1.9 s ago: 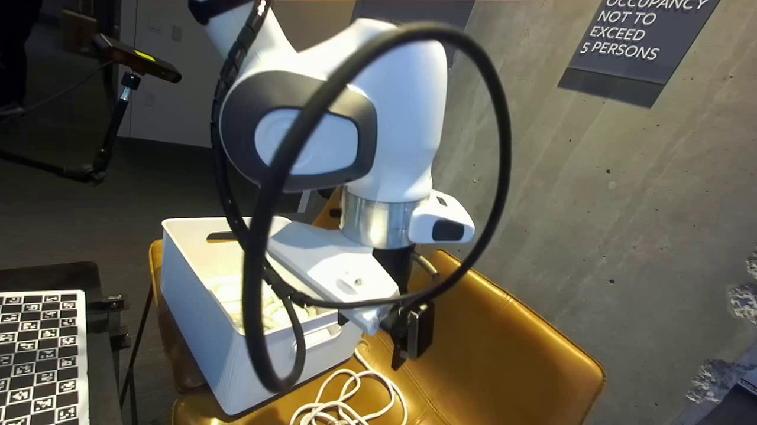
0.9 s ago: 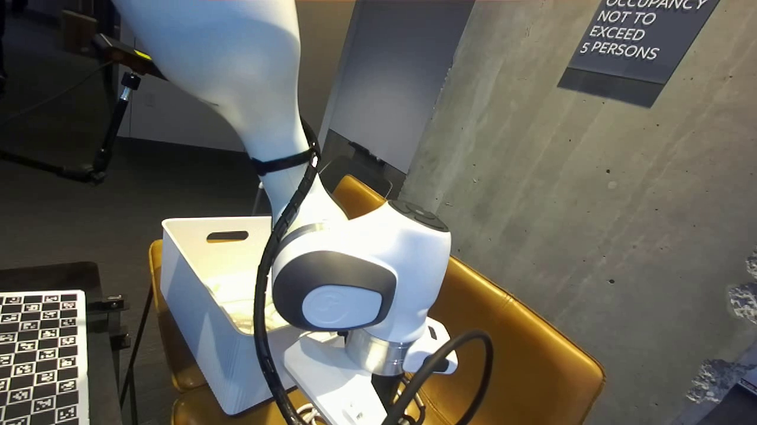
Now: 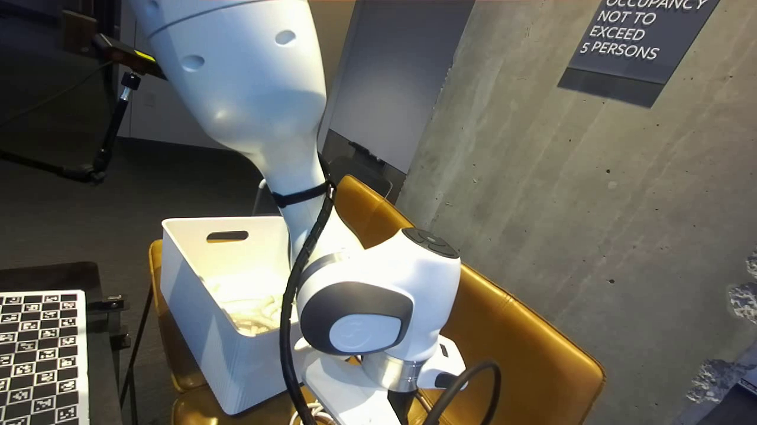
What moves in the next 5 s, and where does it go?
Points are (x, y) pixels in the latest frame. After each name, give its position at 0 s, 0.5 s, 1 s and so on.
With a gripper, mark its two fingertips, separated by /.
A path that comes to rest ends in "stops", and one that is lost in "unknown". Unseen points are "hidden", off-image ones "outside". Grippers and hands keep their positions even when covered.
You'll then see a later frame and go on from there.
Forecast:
short white rope with frayed ends: (386, 392) (386, 392) (386, 392) (386, 392) (385, 382) (406, 311) (378, 216) (325, 121) (315, 133) (306, 146) (295, 181)
gripper: outside outside outside outside (412, 370)/(412, 369) (458, 230)/(457, 230) (415, 91)/(415, 91) outside outside outside (349, 40)/(349, 40)

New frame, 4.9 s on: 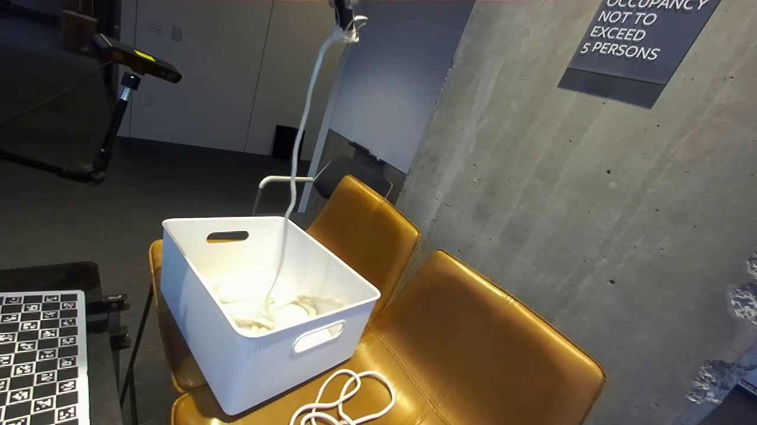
short white rope with frayed ends: (296, 175) (292, 223) (280, 286) (274, 312) stops
long knotted white rope: (341, 405) (341, 405) (341, 405) (341, 405) (341, 405) (341, 405) (341, 405) (341, 405) hidden (369, 413) (385, 369)
gripper: (348, 30)/(347, 30) (360, 107)/(360, 107) (363, 152)/(338, 145) (409, 266)/(352, 237) (407, 398)/(350, 351) outside/(326, 389) outside/(310, 411) outside outside outside (440, 277)/(438, 276)

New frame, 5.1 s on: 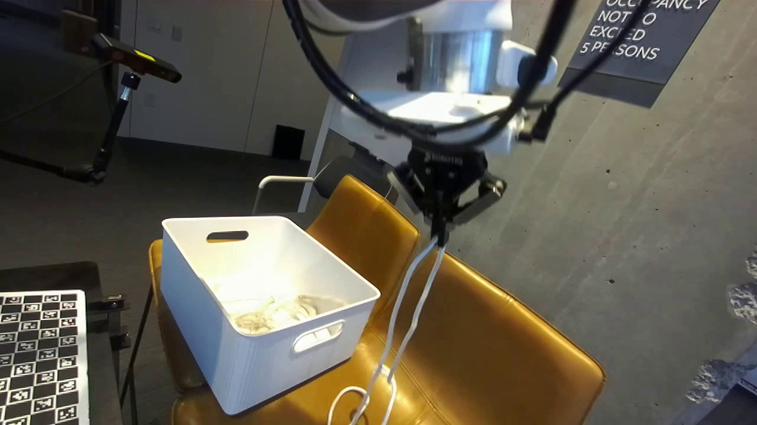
long knotted white rope: (388, 360) (360, 266) (305, 183) (298, 190) (291, 197) (284, 205) (283, 241) (287, 259) (292, 278) (296, 295) (296, 295)
gripper: (441, 252)/(439, 251) (395, 91)/(393, 91) (290, 8)/(288, 8) outside (262, 3)/(261, 3) (300, 50)/(298, 50) (300, 124)/(298, 123) (330, 198)/(311, 192) (335, 232)/(297, 219) (330, 243)/(296, 232) (313, 243)/(283, 232)

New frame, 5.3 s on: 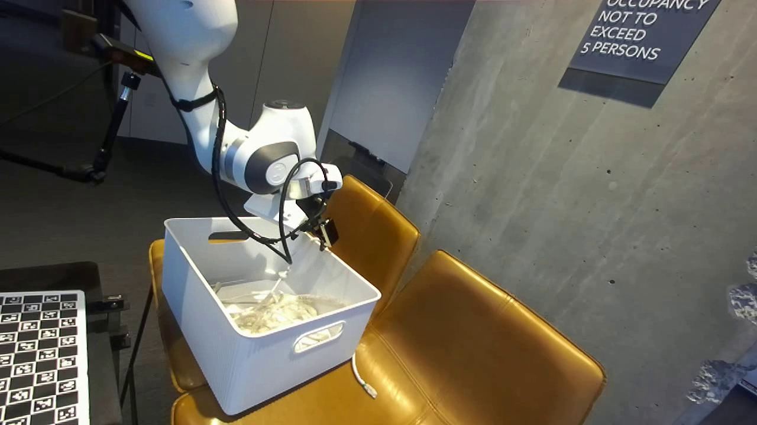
long knotted white rope: (296, 295) (296, 295) (296, 295) (296, 291) (300, 250) (304, 204) (295, 162) (267, 195) (280, 234) (277, 278) (267, 312)
gripper: (323, 251)/(295, 239) (315, 250)/(291, 239) (302, 260)/(294, 256) (301, 255)/(300, 254) (312, 201)/(311, 201) (344, 112)/(343, 111) (314, 33)/(313, 33) (320, 96)/(318, 96) (322, 146)/(321, 146) (322, 167)/(319, 166) (330, 173)/(305, 167)

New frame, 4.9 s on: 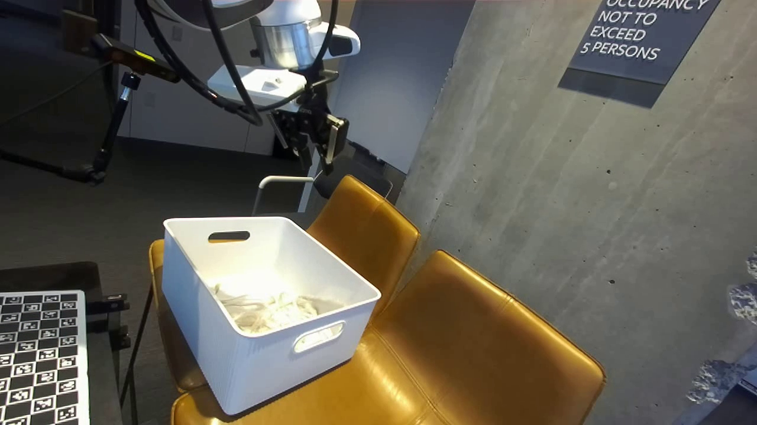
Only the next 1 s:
gripper: (328, 173)/(309, 168) (321, 184)/(282, 170) (305, 191)/(266, 173)

